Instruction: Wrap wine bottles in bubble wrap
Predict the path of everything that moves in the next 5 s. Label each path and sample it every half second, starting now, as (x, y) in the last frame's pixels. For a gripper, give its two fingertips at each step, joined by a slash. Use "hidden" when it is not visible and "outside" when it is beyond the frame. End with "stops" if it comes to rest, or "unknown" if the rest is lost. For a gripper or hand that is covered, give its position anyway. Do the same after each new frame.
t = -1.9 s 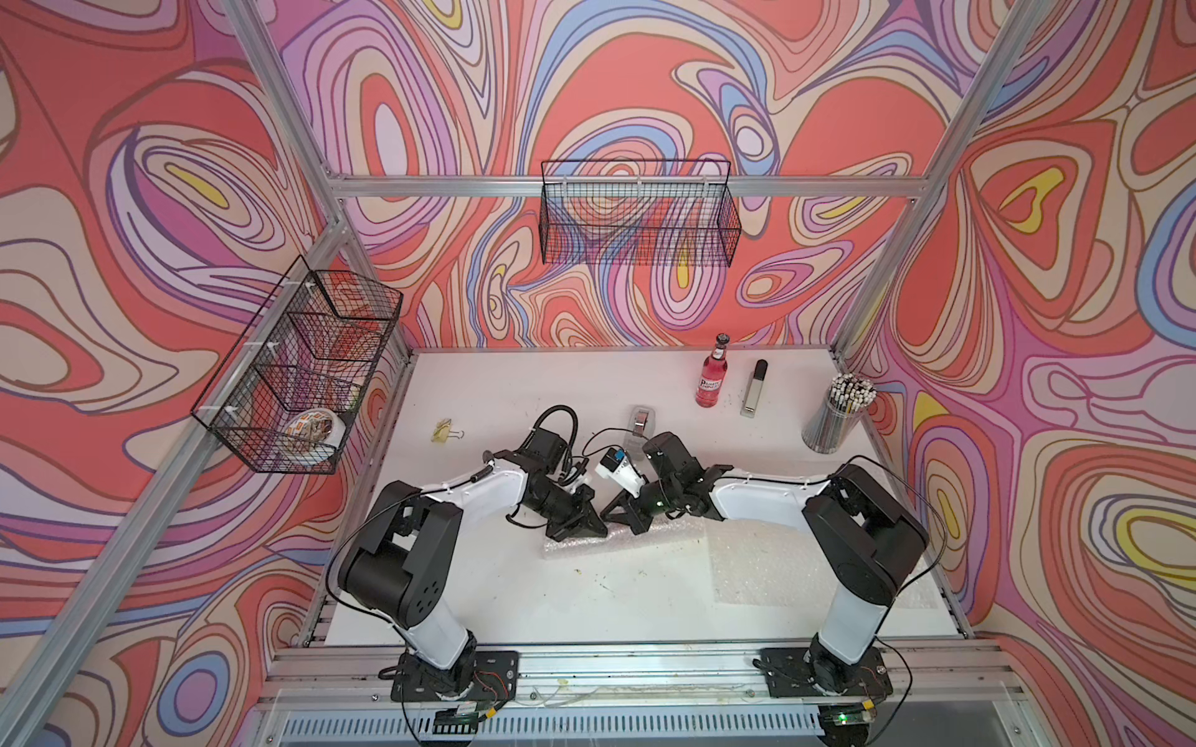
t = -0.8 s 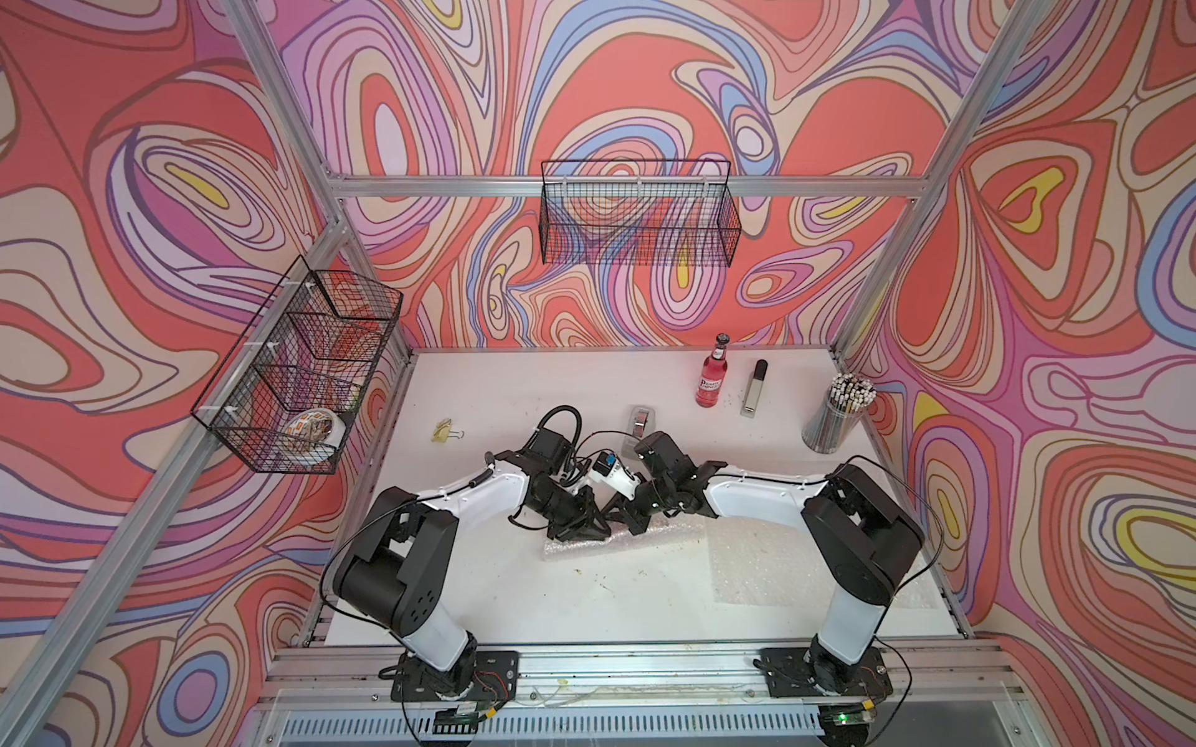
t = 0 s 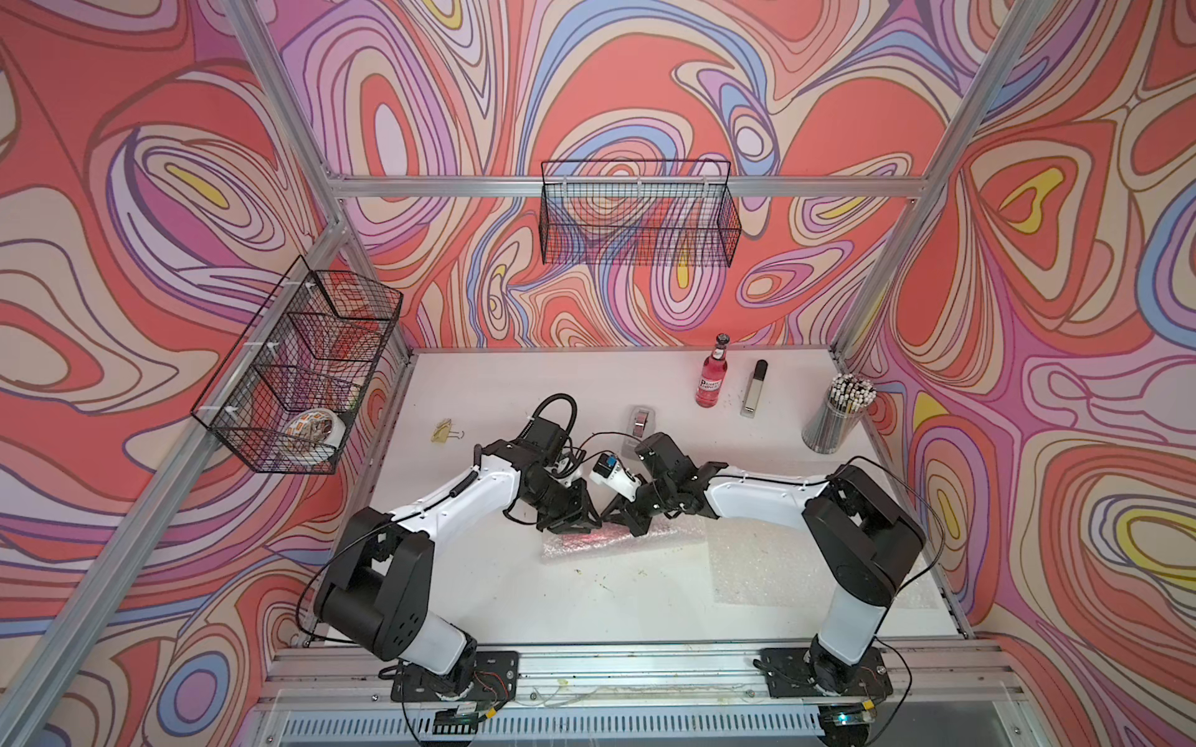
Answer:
bubble-wrapped pink bottle: (626, 534) (626, 536) (626, 536) (626, 537) (626, 538) (626, 538) (626, 538) (625, 539) (623, 543) (618, 546) (592, 546)
robot's left gripper: (590, 530)/(601, 526) (607, 526)/(610, 524) (613, 535)/(613, 535) (612, 543)/(613, 543) (612, 554)/(612, 554) (611, 556)/(612, 555) (607, 555)/(609, 554) (590, 545)/(602, 541) (552, 514)/(569, 508) (547, 510)/(564, 504) (528, 489)/(545, 483)
robot's right gripper: (602, 519)/(603, 518) (602, 522)/(603, 520) (602, 522)/(603, 521) (603, 523)/(603, 521) (603, 524)/(604, 523) (604, 527)/(607, 520) (607, 529)/(614, 511) (618, 551)/(624, 508) (621, 572)/(617, 523) (613, 557)/(609, 530) (573, 555)/(571, 527)

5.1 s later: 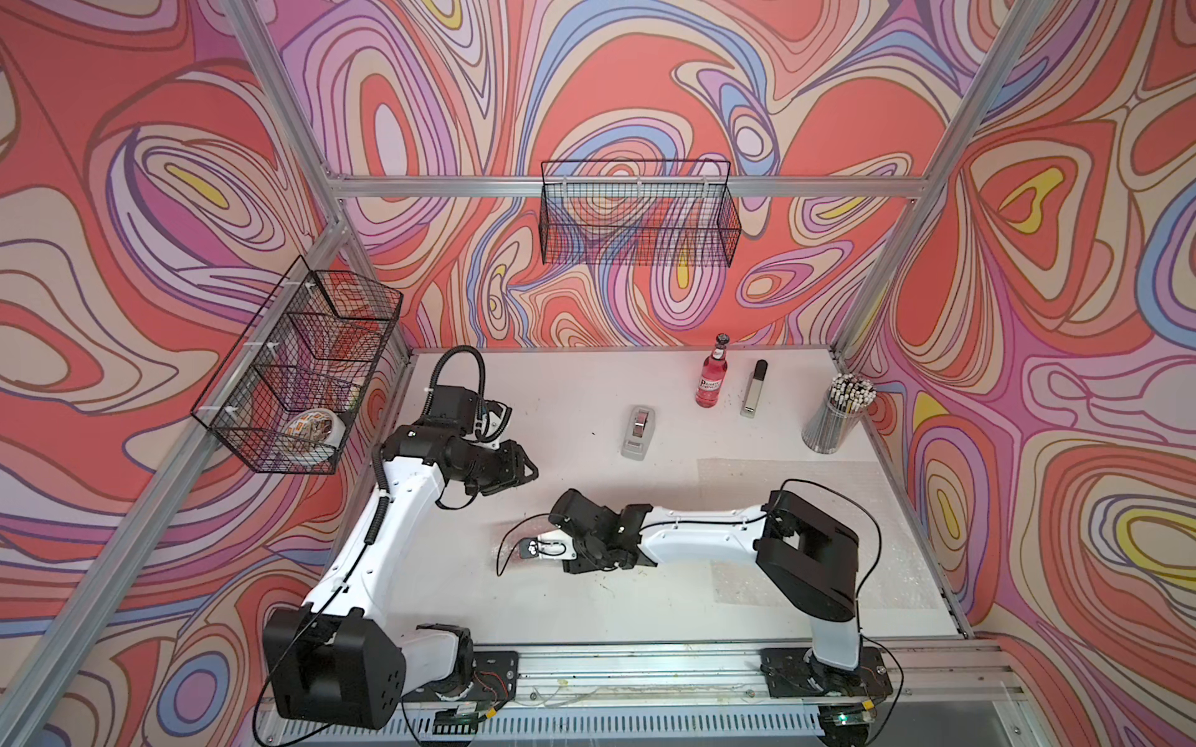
bubble-wrapped pink bottle: (587, 545) (521, 550) (504, 551) stops
clear bubble wrap sheet: (805, 532) (805, 532) (805, 532) (805, 532) (802, 532) (796, 531) (781, 530) (753, 529) (725, 529) (718, 525) (716, 523)
robot's left gripper: (520, 480)/(537, 474) (502, 467)/(519, 461) (510, 468)/(529, 460) (544, 483)/(563, 477) (555, 486)/(573, 479) (555, 488)/(574, 481) (554, 489)/(573, 483) (551, 493)/(570, 487) (552, 492)/(571, 486) (583, 532)/(604, 533) (611, 543)/(616, 543)
robot's right gripper: (564, 556)/(562, 528) (496, 567)/(496, 537) (541, 580)/(546, 525) (662, 472)/(704, 453) (698, 464)/(734, 469) (703, 467)/(721, 470) (694, 473)/(696, 473) (658, 475)/(659, 476) (671, 442)/(671, 443) (679, 428)/(679, 428) (686, 433)/(687, 434)

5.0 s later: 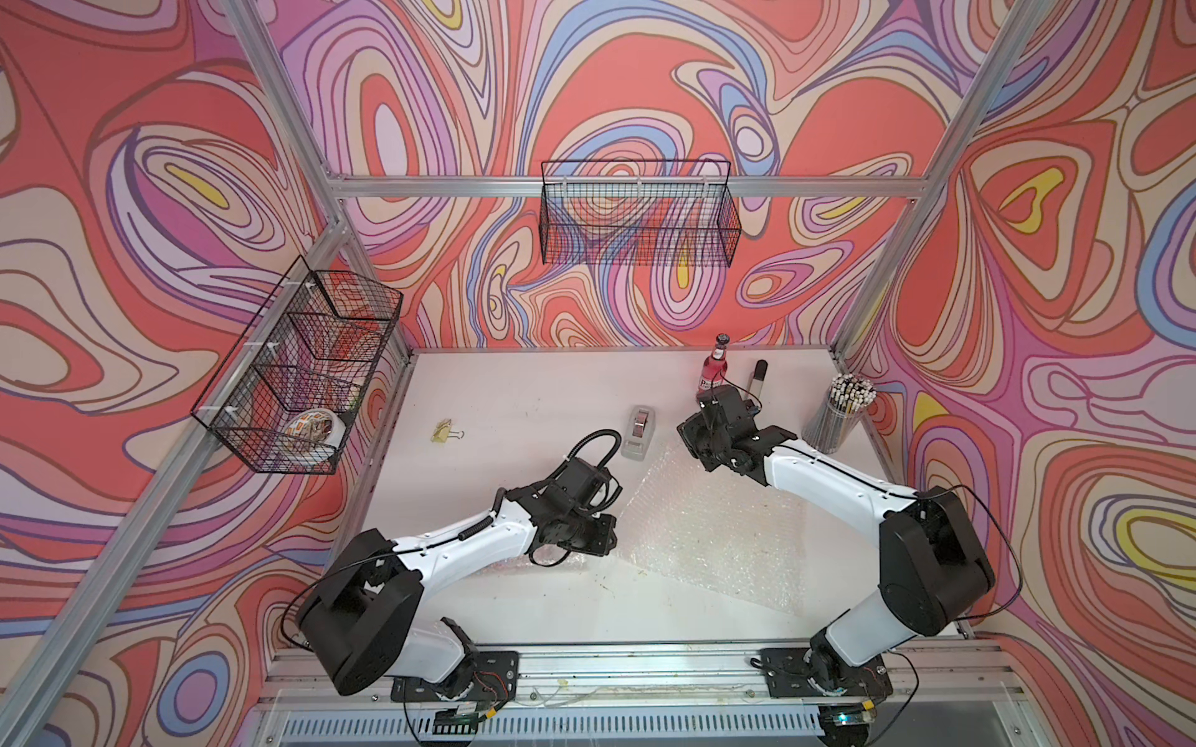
clear bubble wrap sheet: (716, 523) (686, 527) (688, 521) (689, 516) (685, 512) (681, 513) (674, 529) stops
robot's left gripper: (611, 543)/(616, 543) (600, 503)/(600, 503) (607, 474)/(608, 474) (619, 465)/(620, 466) (622, 456)/(627, 457) (613, 454)/(628, 459) (593, 438)/(614, 446) (582, 454)/(606, 462) (563, 464)/(601, 475) stops
robot's right gripper: (686, 433)/(687, 434) (694, 442)/(695, 443) (698, 453)/(707, 466) (720, 440)/(759, 464) (680, 522)/(713, 529) (674, 544)/(704, 549) (653, 574)/(683, 586) (640, 535)/(678, 547) (691, 420)/(736, 421) (704, 403)/(744, 397) (702, 384)/(736, 371)

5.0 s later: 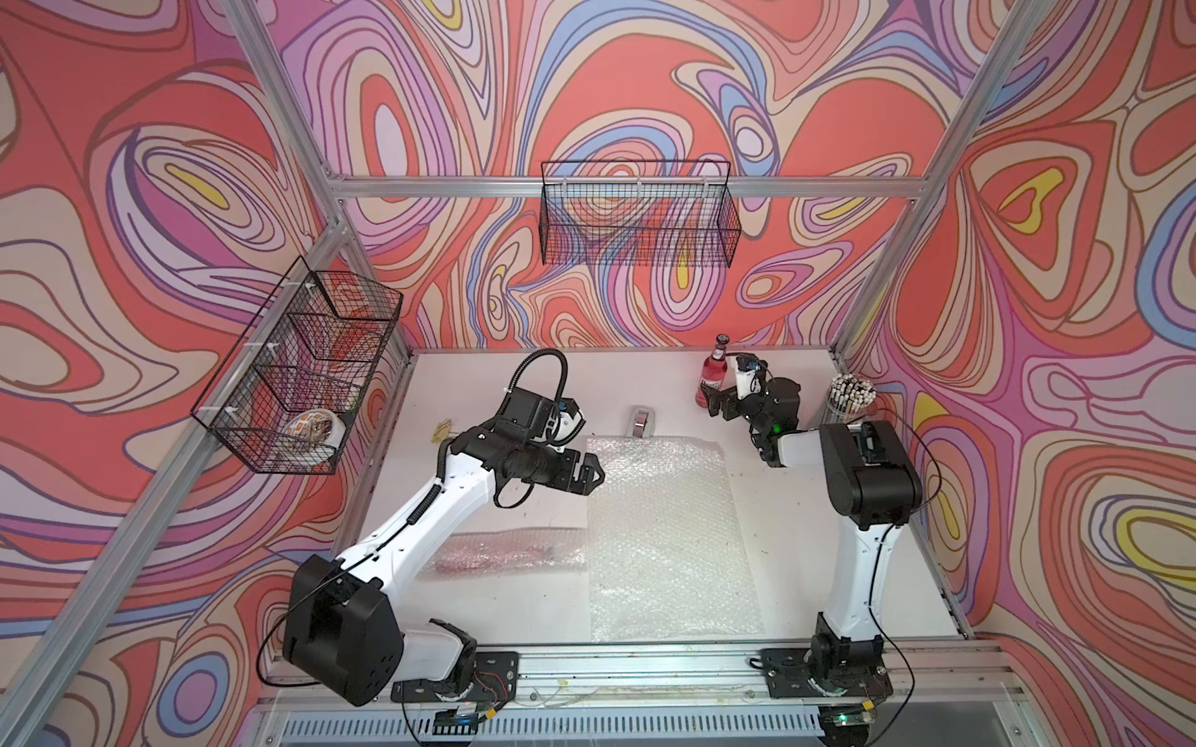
red wine bottle: (712, 374) (712, 375) (714, 379) (708, 398) (695, 454) (682, 519) (671, 545) stops
robot's left gripper: (564, 469)/(602, 477) (563, 470)/(602, 478) (564, 467)/(603, 474) (567, 468)/(605, 475) (568, 485)/(605, 488) (558, 487)/(596, 492) (550, 493)/(589, 497) stops
robot's right gripper: (702, 384)/(736, 371) (700, 371)/(719, 360) (704, 375)/(721, 365) (697, 392)/(716, 373) (688, 503)/(695, 474) (682, 558)/(679, 529) (662, 563)/(657, 535) (652, 565)/(648, 518) (685, 590)/(678, 541) (697, 636)/(687, 600) (694, 620)/(691, 605)

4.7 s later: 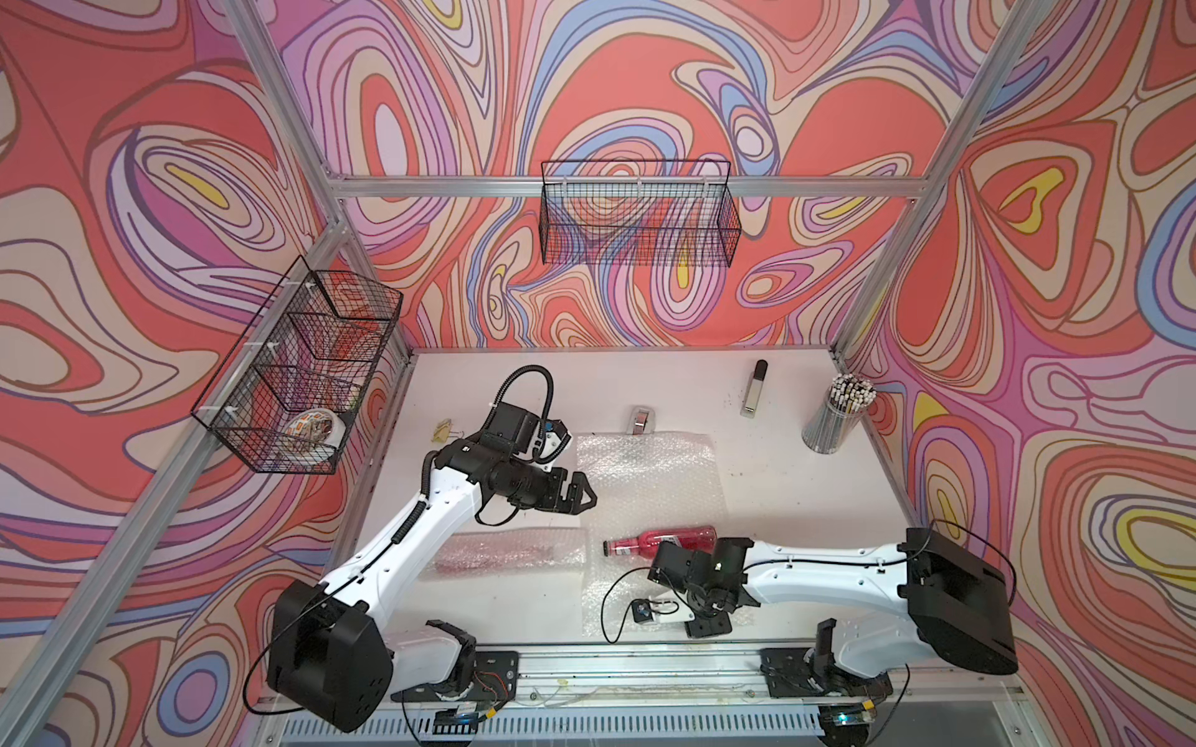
clear bubble wrap sheet: (658, 532) (658, 532) (655, 521) (650, 499) stops
robot's left gripper: (557, 499)/(594, 502) (557, 501)/(594, 503) (553, 494)/(590, 500) (574, 536)/(598, 558) (608, 597)/(625, 627) (631, 546)/(654, 574) (621, 526)/(644, 547) (624, 525)/(646, 542) (620, 527)/(640, 543) (620, 530)/(639, 545) (604, 508)/(627, 523)
robot's right gripper: (696, 628)/(689, 601) (692, 610)/(691, 609) (681, 568)/(681, 567) (680, 527)/(680, 526) (678, 518)/(678, 517) (675, 517)/(677, 506) (677, 511)/(684, 492) (686, 512)/(696, 484) (677, 560)/(675, 522) (674, 563)/(669, 524) (670, 560)/(667, 530)

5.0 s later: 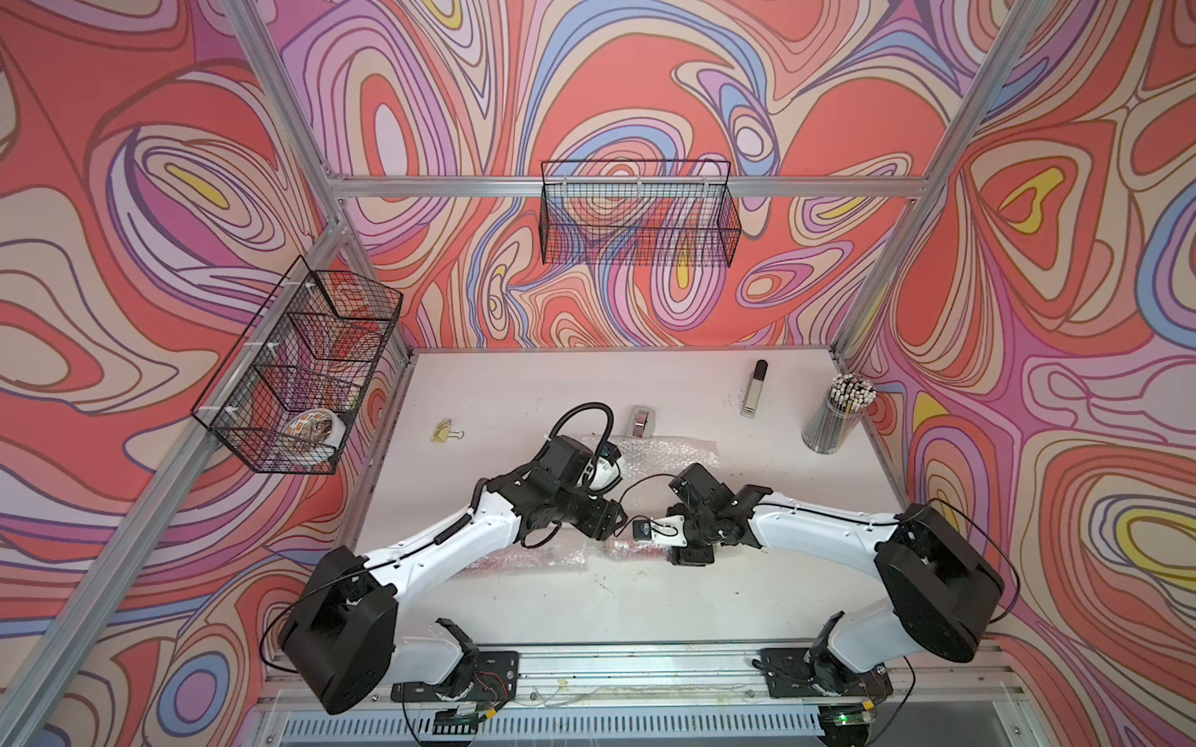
robot's left gripper: (602, 505)/(625, 521) (588, 500)/(611, 522) (610, 541)/(620, 581) (661, 540)/(655, 585) (665, 532)/(661, 565) (667, 535)/(665, 562) (667, 534)/(667, 560) (664, 530)/(667, 553) (666, 530)/(670, 548) (666, 530)/(671, 547) (629, 489)/(642, 525)
robot's right gripper: (670, 560)/(667, 531) (676, 571)/(676, 544) (680, 572)/(681, 550) (678, 571)/(680, 551) (678, 572)/(680, 550) (682, 561)/(685, 531) (719, 540)/(728, 502) (735, 571)/(739, 525) (704, 573)/(698, 529) (691, 547)/(687, 521) (675, 554)/(674, 527)

